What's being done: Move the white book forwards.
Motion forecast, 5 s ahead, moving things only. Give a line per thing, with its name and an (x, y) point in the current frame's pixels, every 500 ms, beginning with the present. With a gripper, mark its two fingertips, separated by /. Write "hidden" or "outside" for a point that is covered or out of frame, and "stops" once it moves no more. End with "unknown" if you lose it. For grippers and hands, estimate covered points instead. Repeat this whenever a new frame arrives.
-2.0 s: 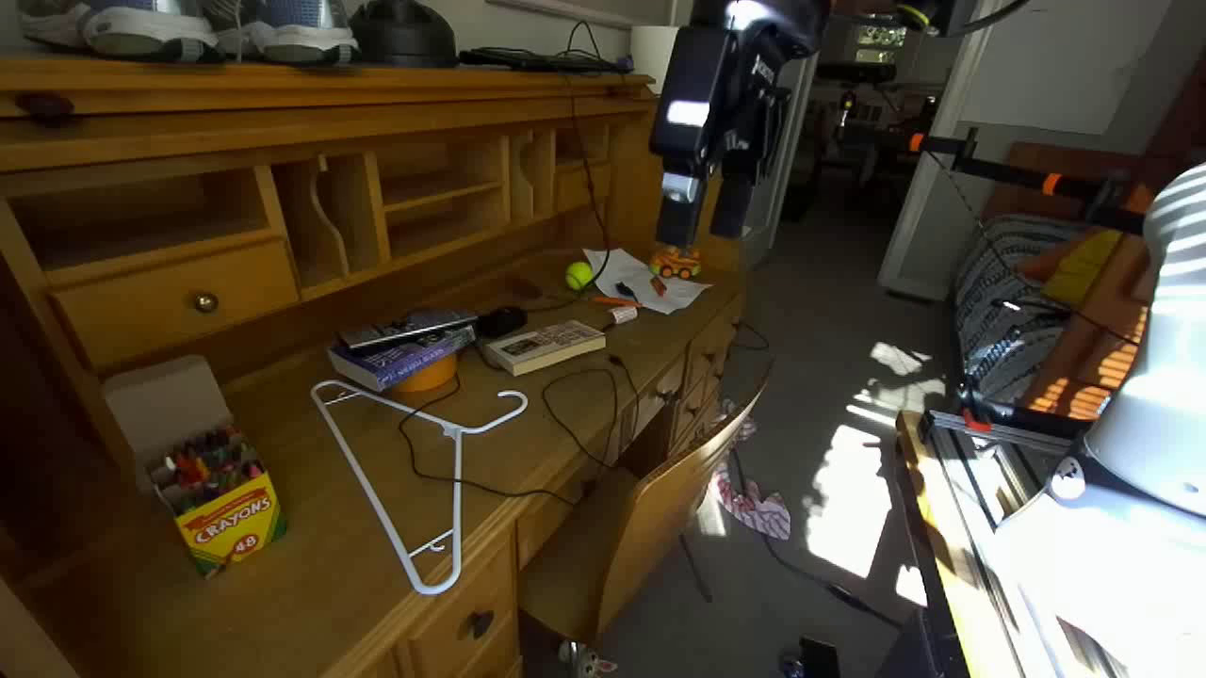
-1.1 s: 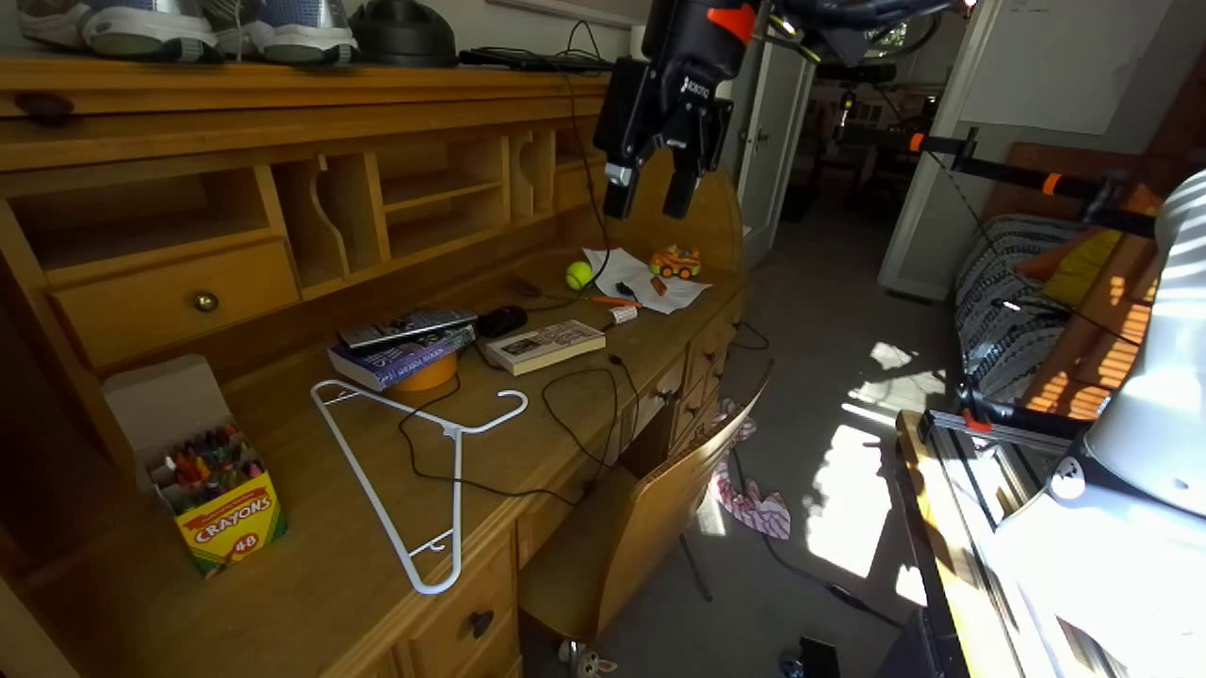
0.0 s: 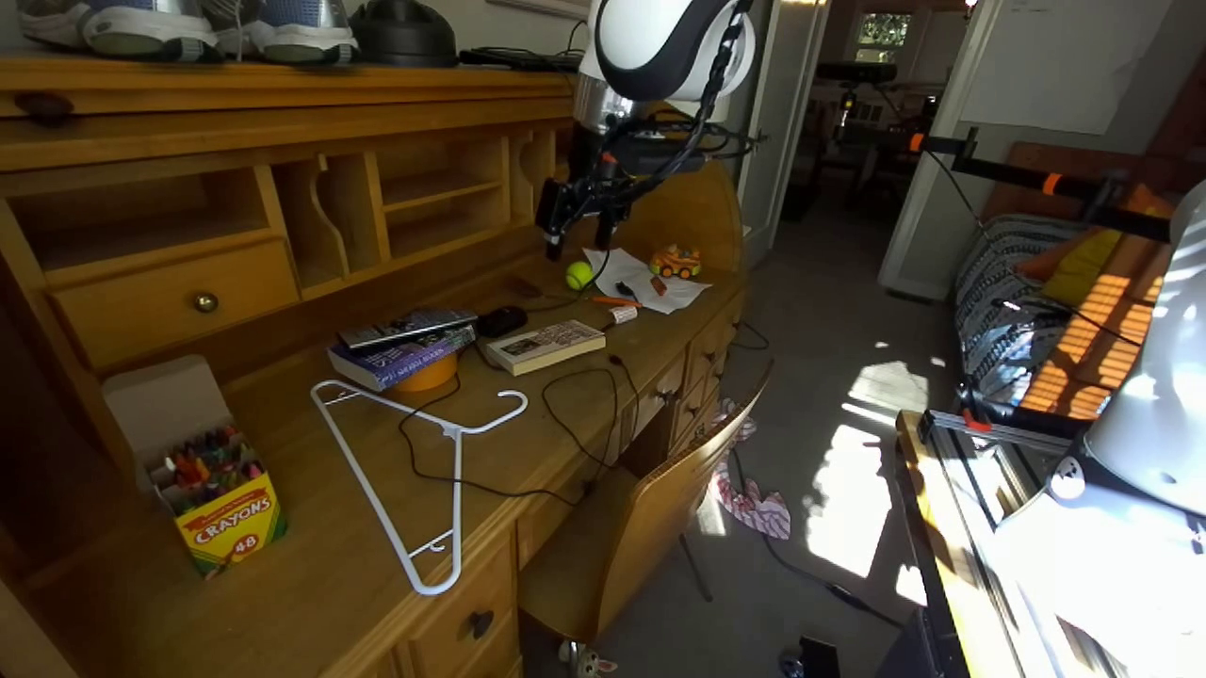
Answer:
gripper: (599, 249)/(556, 259) (592, 261)/(549, 267) (584, 256)/(541, 261) (566, 271)/(543, 274) (551, 293)/(550, 293) (553, 305)/(552, 305) (562, 319)/(562, 320) (576, 327)/(576, 327) (580, 337)/(579, 337) (574, 345)/(574, 345) (557, 334)/(557, 335)

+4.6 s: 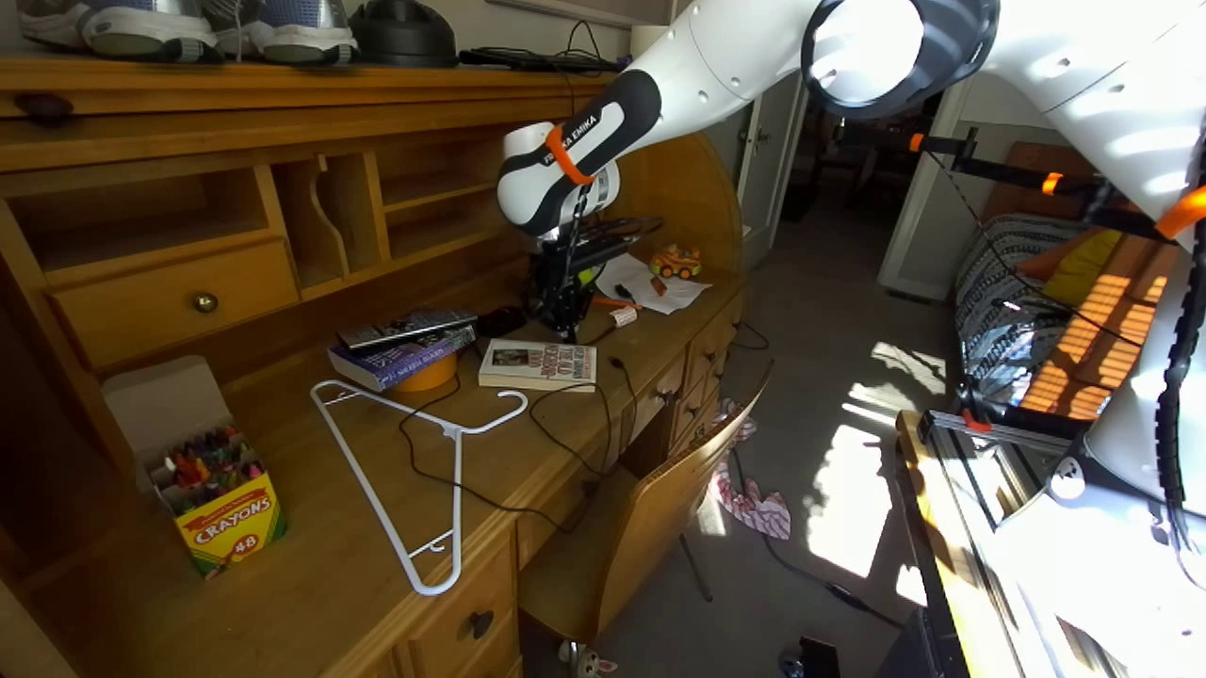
white paperback book: (539, 365) (539, 365) (539, 365) (539, 365) (539, 365) (539, 365) (539, 365) (542, 364) (548, 362) (557, 360) (570, 358)
gripper: (574, 345)/(573, 345) (547, 329)/(546, 329) (528, 318)/(528, 318) (527, 326)/(526, 327) (519, 345)/(518, 346) (518, 350)/(518, 351) (502, 374)/(502, 374) (492, 380)/(492, 381) (490, 374)/(490, 375) (500, 357)/(500, 358) (513, 355)/(513, 355)

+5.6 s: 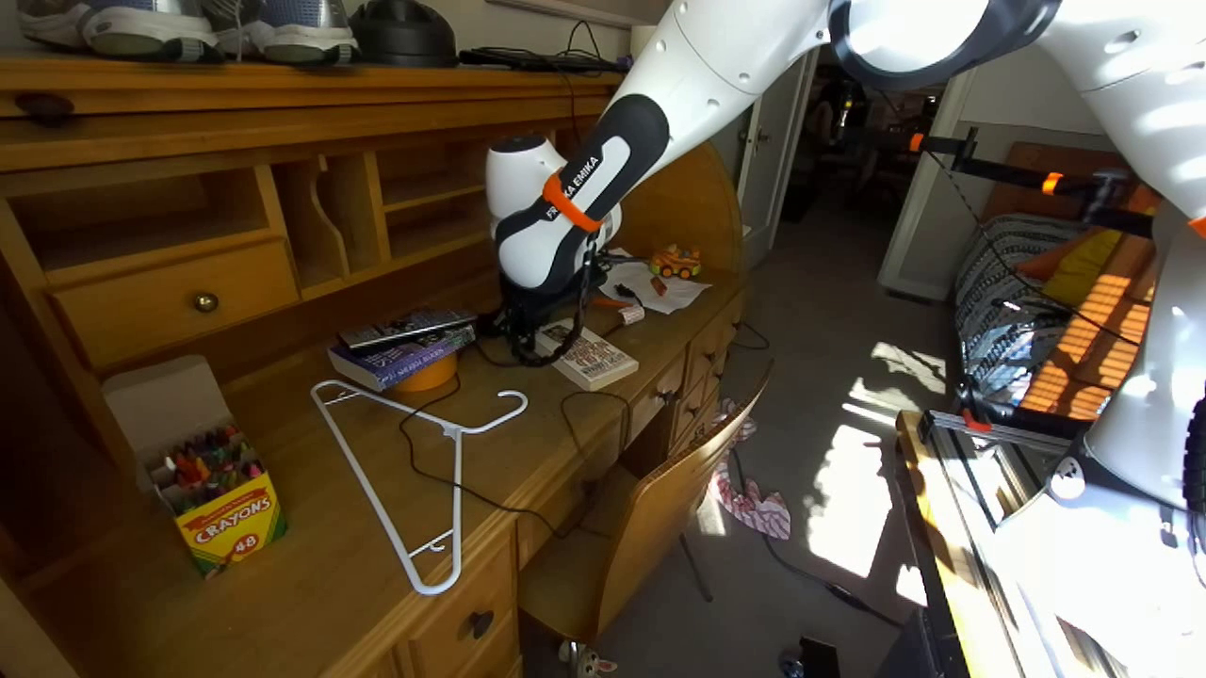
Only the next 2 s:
thin black cable: (522, 460) (507, 470) (492, 481) stops
gripper: (529, 346)/(529, 346) (542, 342)/(542, 342) (515, 338)/(515, 338) (535, 307)/(527, 309) (599, 249)/(576, 260)

